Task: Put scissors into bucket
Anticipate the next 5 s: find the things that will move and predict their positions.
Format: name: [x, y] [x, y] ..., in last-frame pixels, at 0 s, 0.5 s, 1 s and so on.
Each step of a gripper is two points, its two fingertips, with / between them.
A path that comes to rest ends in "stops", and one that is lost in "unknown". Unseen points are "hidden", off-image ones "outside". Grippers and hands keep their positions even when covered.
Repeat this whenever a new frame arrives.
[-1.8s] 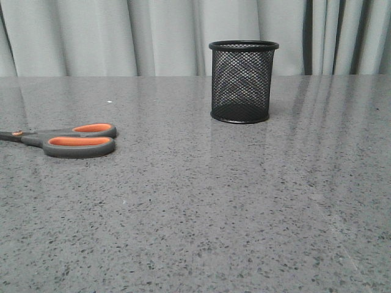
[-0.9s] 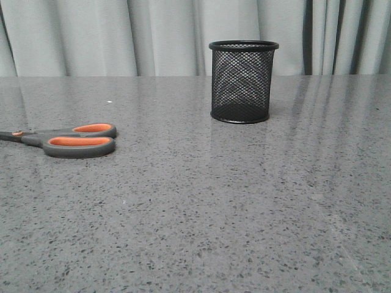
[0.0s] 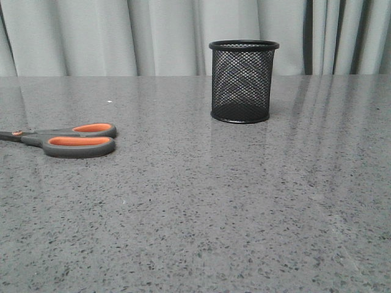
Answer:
grey and orange scissors: [49, 139] [49, 139] [49, 139] [49, 139] [49, 139] [49, 139] [49, 139] [48, 141] [54, 111] hidden hidden
robot's left gripper: outside outside outside outside outside [25, 94]/outside [37, 127]/[10, 144] [31, 139]/[9, 151] [27, 137]/[13, 144] outside outside

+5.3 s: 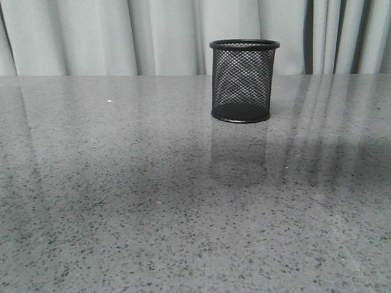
grey and orange scissors: hidden hidden hidden hidden hidden hidden [279, 27] [272, 38] stops

